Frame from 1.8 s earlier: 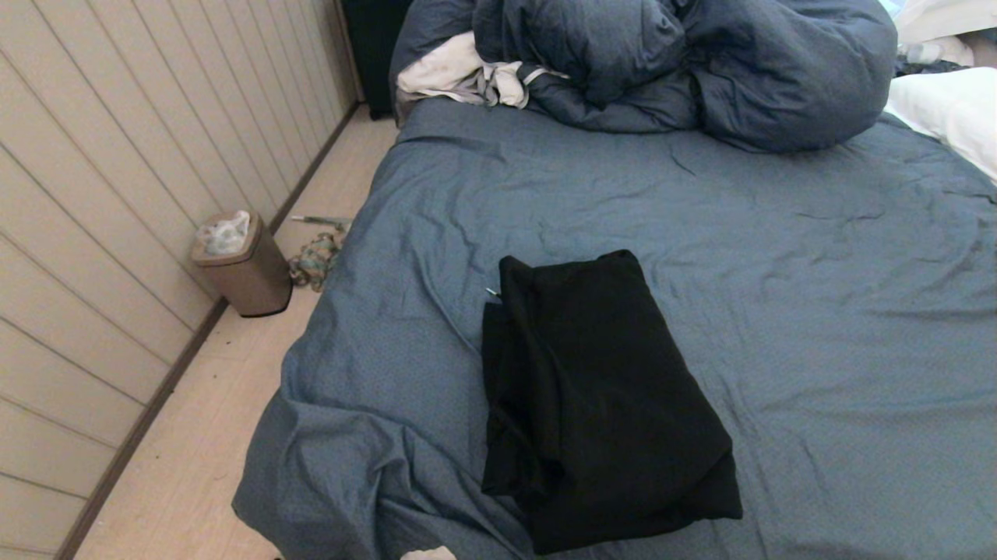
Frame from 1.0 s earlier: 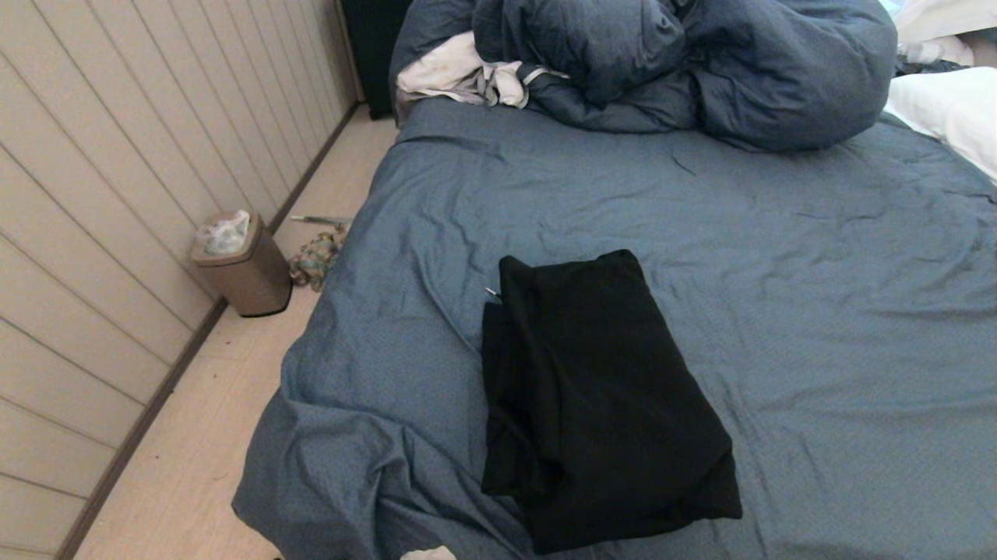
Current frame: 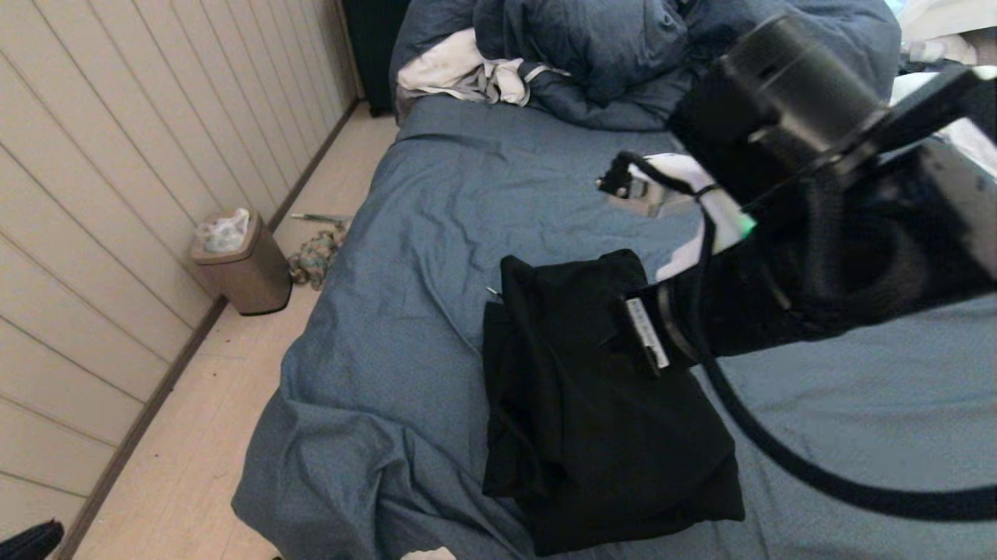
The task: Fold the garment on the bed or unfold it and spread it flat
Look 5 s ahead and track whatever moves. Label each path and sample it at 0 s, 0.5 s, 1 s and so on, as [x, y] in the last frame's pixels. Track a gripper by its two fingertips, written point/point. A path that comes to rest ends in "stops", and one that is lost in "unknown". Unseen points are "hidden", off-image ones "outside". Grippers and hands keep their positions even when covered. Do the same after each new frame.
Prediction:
black hoodie: [600, 404] [600, 404] [600, 404] [604, 405] [617, 408] [636, 405] [656, 397] [664, 397] [674, 398] [685, 400] [685, 400]
robot's left gripper: [53, 529]/[56, 530] [196, 375]/[198, 375] [219, 396]/[220, 395] [231, 403]/[233, 403] [244, 402]/[245, 402] [292, 401]/[293, 400] [312, 411]/[313, 411] [314, 414]/[316, 414] [320, 414]/[322, 414] [322, 416]/[323, 416] [398, 456]/[400, 456]
robot's right gripper: [616, 352]/[623, 349] [522, 404]/[575, 362] [519, 438]/[574, 374] [542, 426]/[571, 390] [599, 363]/[604, 358] [768, 340]/[776, 337] [830, 371]/[838, 370] [795, 362]/[854, 358] [857, 279]/[957, 290] [889, 241]/[962, 250] [788, 270]/[791, 270]

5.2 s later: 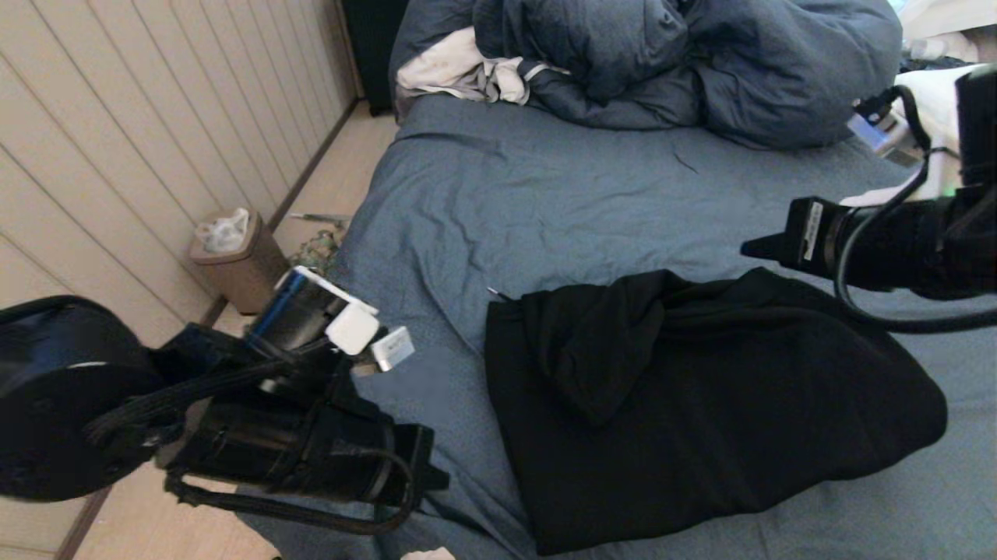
black hoodie: [685, 400] [685, 400] [685, 400] [685, 400] [685, 400] [677, 391] [618, 382] [585, 387] [572, 389] stops
robot's left gripper: [444, 485]/[446, 485] [493, 454]/[541, 455] [511, 431]/[572, 433] [528, 442]/[570, 445] [560, 436]/[564, 436] [533, 402]/[537, 402] [461, 354]/[465, 353] [426, 386]/[430, 386] [419, 385]/[423, 385] [398, 387]/[439, 380] [363, 335]/[418, 323]
robot's right gripper: [743, 254]/[745, 254] [685, 227]/[687, 228] [672, 228]/[675, 228] [672, 229]/[674, 229] [673, 228]/[675, 228] [673, 227]/[676, 228] [684, 223]/[686, 224] [683, 226]/[685, 226] stops

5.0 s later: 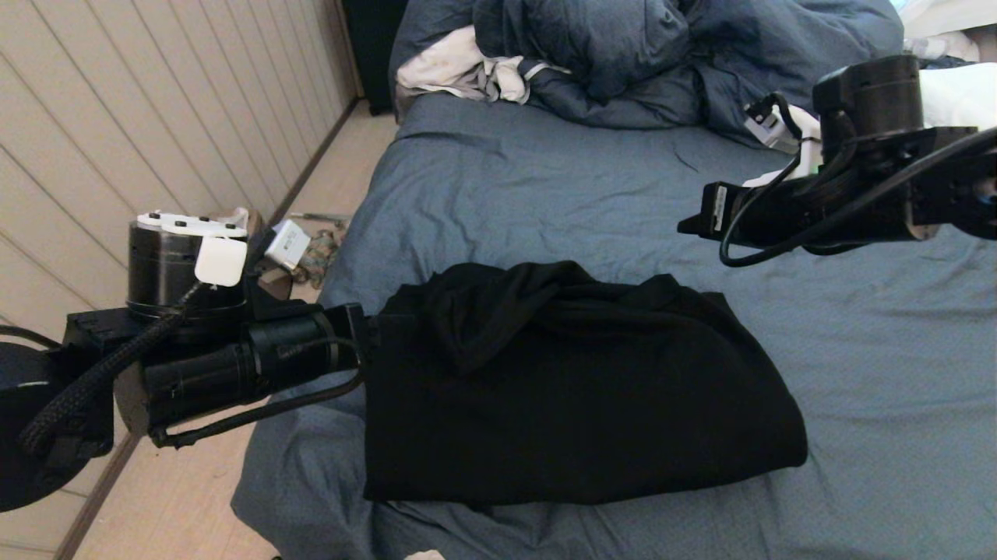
robot's left gripper: [363, 335]/[418, 323] [413, 367]/[414, 367] [487, 402]/[489, 403] [498, 303]/[499, 304] [472, 226]/[473, 226] [471, 222]/[472, 222] [354, 273]/[356, 273] [311, 335]/[353, 322] [347, 333]/[402, 317] [368, 312]/[428, 296] [406, 331]/[471, 320]
robot's right gripper: [680, 231]/[682, 231] [679, 234]/[681, 234] [679, 233]/[682, 233] [676, 238]/[678, 238] [669, 250]/[671, 250] [669, 251]/[671, 252] [678, 274]/[703, 278] [694, 317]/[744, 329] [681, 325]/[737, 338] [661, 311]/[718, 323] [659, 321]/[716, 333]

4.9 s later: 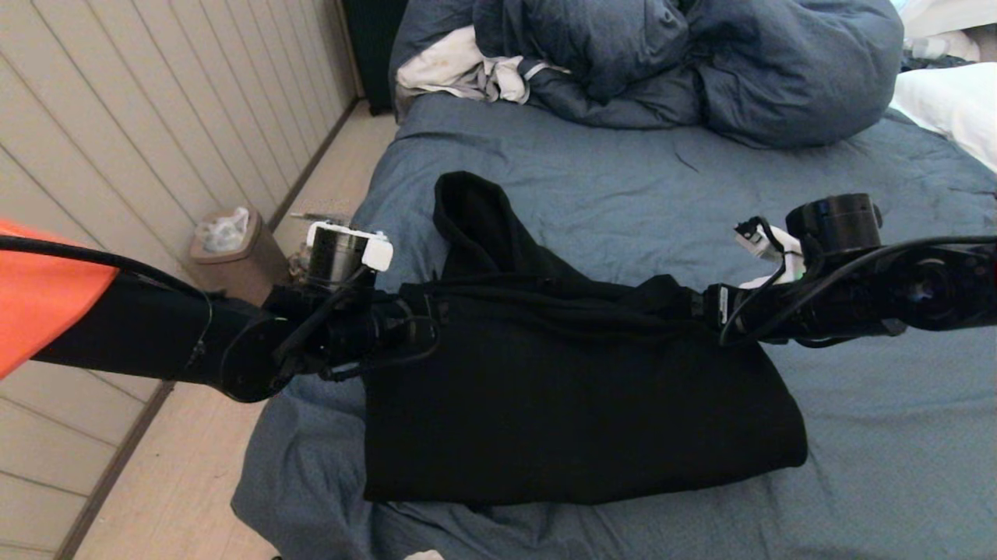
black hoodie: [562, 375] [563, 375] [563, 375] [564, 375] [572, 383] [588, 400] [592, 415] stops
robot's left gripper: [401, 325]/[465, 313] [415, 330]/[469, 321] [444, 323]/[445, 323] [434, 323]/[436, 323] [409, 344]/[410, 344] [382, 367]/[383, 367] [382, 367]/[383, 366] [384, 370]/[385, 370] [389, 362]/[391, 362] [425, 326]/[426, 325] [451, 318]/[465, 317]
robot's right gripper: [659, 320]/[716, 332] [658, 322]/[715, 334] [678, 329]/[687, 331] [693, 319]/[696, 320] [724, 333]/[727, 334] [779, 415]/[783, 415] [803, 510]/[807, 509] [789, 532]/[813, 522] [785, 464]/[837, 449] [790, 330]/[793, 330] [754, 358]/[756, 358]

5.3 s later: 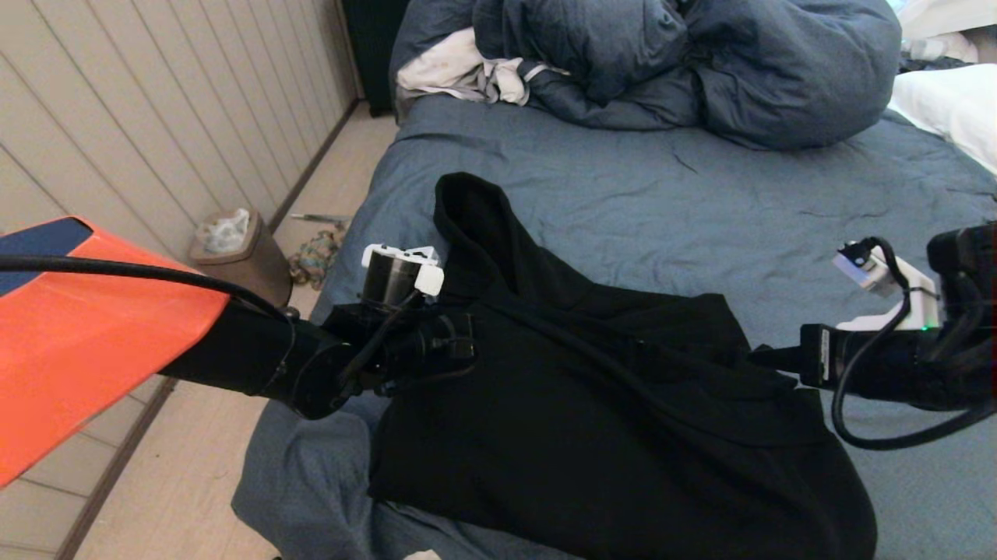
robot's left gripper: [449, 329]/[487, 328] [468, 344]/[500, 345] [479, 353]/[482, 353] [450, 465]/[453, 466] [449, 516]/[459, 523] [435, 522]/outside [400, 348]/[468, 352] [419, 316]/[484, 312] [377, 304]/[435, 298] [352, 300]/[407, 290] [349, 301]/[404, 290]
robot's right gripper: [749, 365]/[751, 365] [744, 366]/[746, 366] [743, 371]/[745, 371] [744, 375]/[746, 375] [743, 377]/[745, 377] [741, 378]/[743, 379] [725, 330]/[726, 330] [670, 296]/[672, 296] [694, 287]/[696, 287] [709, 296]/[711, 297] [704, 294]/[739, 298]

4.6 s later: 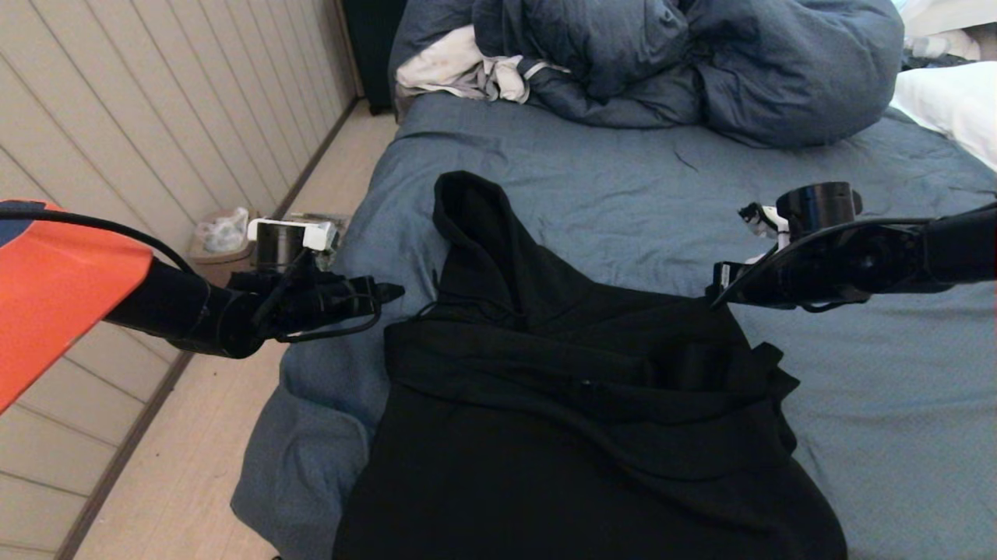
black hoodie: [576, 431] [576, 431] [576, 431] [576, 431] [576, 431] [576, 431] [578, 422] [578, 399] [575, 358] stops
robot's left gripper: [352, 301]/[406, 290] [349, 302]/[403, 291] [364, 313]/[418, 303] [390, 330]/[444, 322] [395, 325]/[448, 317] [407, 327]/[435, 324] [427, 310]/[429, 310] [427, 262]/[429, 261] [414, 226]/[416, 226] [423, 233]/[425, 233] [424, 238]/[426, 237]
robot's right gripper: [709, 296]/[715, 297] [701, 295]/[741, 300] [693, 300]/[746, 305] [691, 299]/[748, 304] [681, 310]/[738, 316] [695, 317]/[719, 319] [705, 305]/[709, 306] [705, 264]/[709, 265] [706, 238]/[710, 239] [689, 248]/[692, 248] [673, 246]/[702, 250]

